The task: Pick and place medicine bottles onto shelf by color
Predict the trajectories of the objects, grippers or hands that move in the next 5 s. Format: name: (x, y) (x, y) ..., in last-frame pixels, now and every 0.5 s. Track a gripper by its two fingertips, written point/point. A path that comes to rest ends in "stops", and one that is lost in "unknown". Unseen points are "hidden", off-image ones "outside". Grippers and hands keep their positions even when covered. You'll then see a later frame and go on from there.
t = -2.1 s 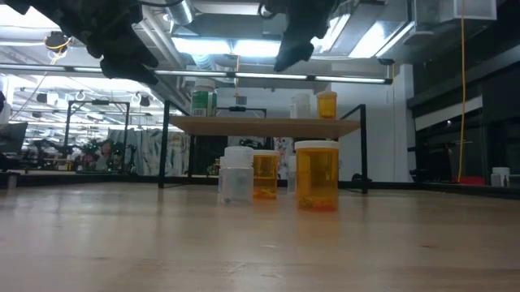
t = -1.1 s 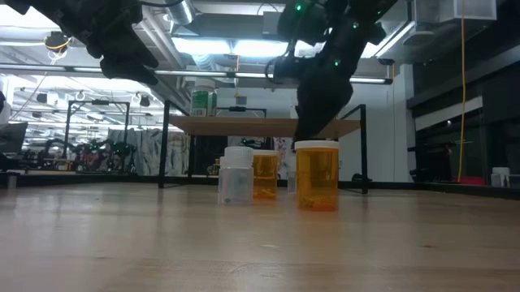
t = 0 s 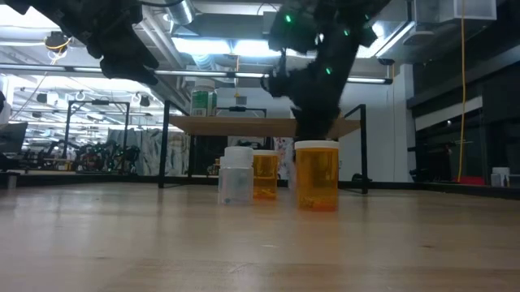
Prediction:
small clear bottle with pink contents: (298, 170) (270, 92) (264, 72) (271, 90) (279, 108) stops
robot's left gripper: (159, 81)/(159, 65) (159, 81)/(159, 65) (159, 81)/(159, 65) (159, 81)/(159, 65) (159, 81)/(159, 65) (159, 81)/(159, 65) (159, 81)/(159, 65) (159, 81)/(159, 65) (161, 81)/(160, 64) (163, 96)/(163, 81) (163, 97)/(163, 83)
robot's right gripper: (294, 167)/(296, 166) (259, 71)/(264, 72) (263, 82)/(268, 83) (275, 105)/(279, 106) (274, 106)/(281, 108) (266, 88)/(275, 91) (272, 44)/(281, 53) (264, 8)/(266, 29) outside/(303, 22) (309, 66)/(303, 74) (311, 125)/(303, 131)

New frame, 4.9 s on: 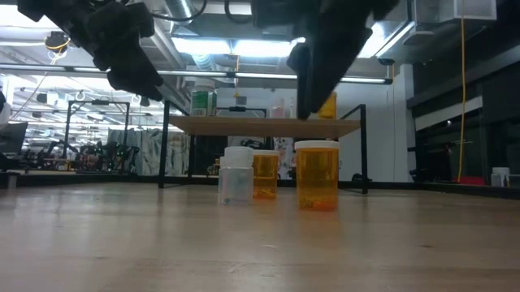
large amber pill bottle: (317, 176) (317, 176) (317, 176) (317, 176) (317, 176) (317, 176) (317, 175) (323, 176) (328, 176) (327, 176) (323, 173)
robot's right gripper: (312, 122)/(303, 128) (305, 124)/(303, 132) (310, 135)/(308, 141) (317, 154)/(315, 156) (306, 159)/(307, 158) (307, 175)/(309, 171) (309, 175)/(311, 172) (309, 174)/(313, 173) (321, 176)/(323, 174) (320, 176)/(322, 174) (315, 176)/(318, 174)

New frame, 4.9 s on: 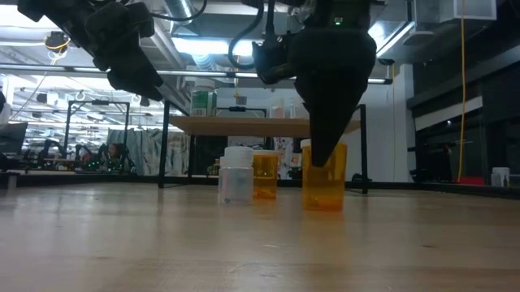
large amber pill bottle: (323, 175) (321, 165) (284, 98) (274, 82) (278, 88) (281, 94) (282, 100) stops
robot's left gripper: (163, 97)/(163, 83) (163, 97)/(163, 83) (163, 97)/(163, 83) (163, 97)/(163, 83) (163, 97)/(163, 83) (163, 97)/(163, 83) (163, 97)/(163, 83) (163, 97)/(163, 83) (163, 97)/(163, 83) (192, 75)/(193, 56) (231, 94)/(233, 79)
robot's right gripper: (316, 176)/(319, 174) (313, 165)/(317, 165) (276, 98)/(284, 103) (267, 80)/(274, 83) (276, 91)/(283, 94) (274, 90)/(281, 94) (273, 96)/(281, 101) (273, 95)/(283, 101) (278, 67)/(288, 75) (299, 23)/(303, 41) outside/(312, 4)

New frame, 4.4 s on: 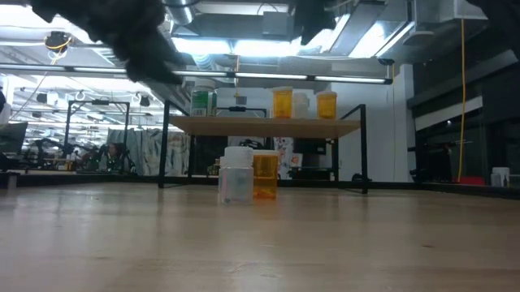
robot's left gripper: (183, 81)/(185, 63) (224, 90)/(227, 72) (240, 103)/(243, 92) (240, 104)/(243, 93) (244, 103)/(252, 89) (247, 111)/(255, 95) (266, 122)/(272, 109) (266, 125)/(269, 117) (266, 132)/(270, 127) (268, 136)/(271, 132) (271, 149)/(274, 149)
robot's right gripper: (296, 35)/(303, 51) outside/(309, 9) outside (373, 50)/(367, 66) (416, 50)/(397, 71) (430, 72)/(408, 87) (434, 86)/(411, 98) (434, 86)/(411, 100) (435, 88)/(412, 102) (434, 88)/(412, 102) (435, 92)/(413, 107)

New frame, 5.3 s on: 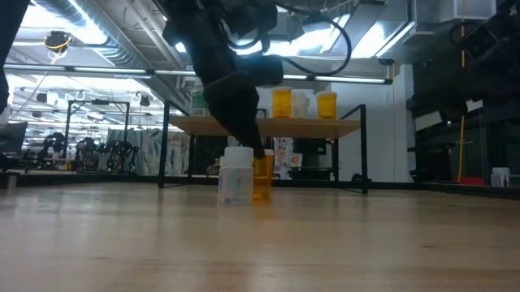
small amber pill bottle: (258, 174) (258, 174) (258, 174) (259, 151) (260, 112) (258, 89) (252, 90) (253, 105) (255, 106) stops
robot's left gripper: (262, 154)/(263, 155) (260, 161)/(262, 162) (260, 161)/(261, 162) (260, 161)/(261, 162) (269, 126)/(270, 123) (249, 68)/(251, 67) (252, 86)/(256, 83) (253, 100)/(257, 99) (254, 100)/(257, 99) (256, 101)/(260, 101) (255, 75)/(260, 78)

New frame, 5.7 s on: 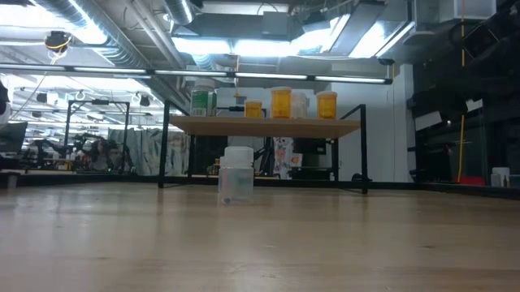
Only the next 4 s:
robot's left gripper: (204, 7)/outside (165, 9)/outside (150, 21)/outside (197, 58)/(194, 30) (229, 117)/(232, 105) (238, 143)/(246, 143) (242, 153)/(251, 153) (243, 151)/(253, 152) (242, 155)/(249, 155)

